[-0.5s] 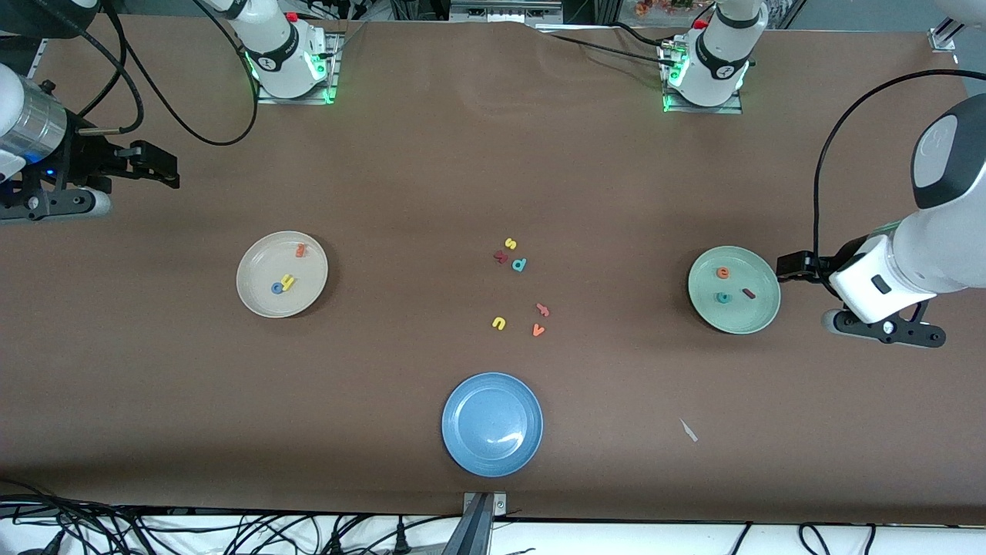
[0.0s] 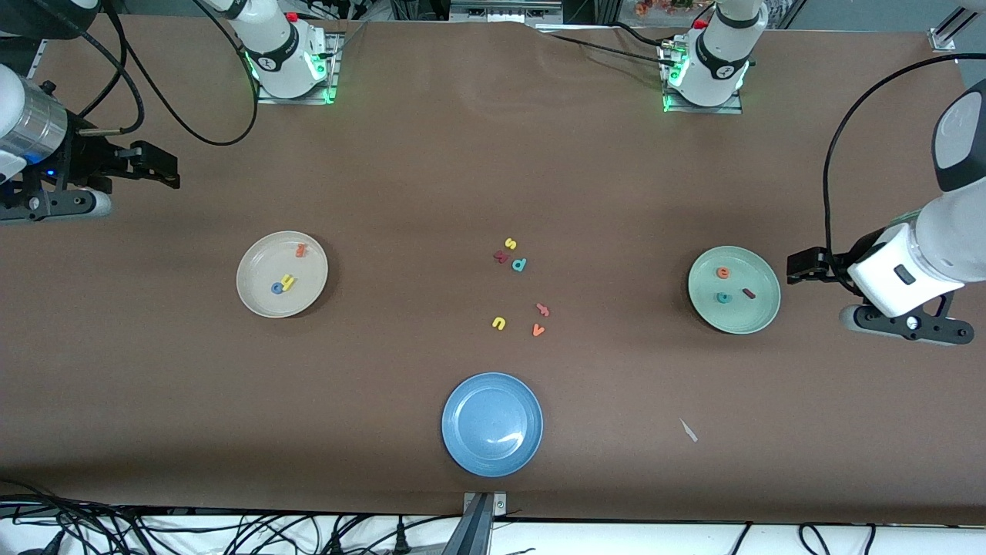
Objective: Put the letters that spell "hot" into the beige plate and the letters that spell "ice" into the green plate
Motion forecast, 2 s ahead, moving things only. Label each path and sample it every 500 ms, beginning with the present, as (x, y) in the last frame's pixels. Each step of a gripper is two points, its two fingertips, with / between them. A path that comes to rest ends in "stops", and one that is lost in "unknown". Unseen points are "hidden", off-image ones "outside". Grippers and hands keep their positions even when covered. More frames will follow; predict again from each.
robot's left gripper: (791, 277)/(852, 287) (790, 283)/(852, 292) (793, 296)/(853, 302) stops

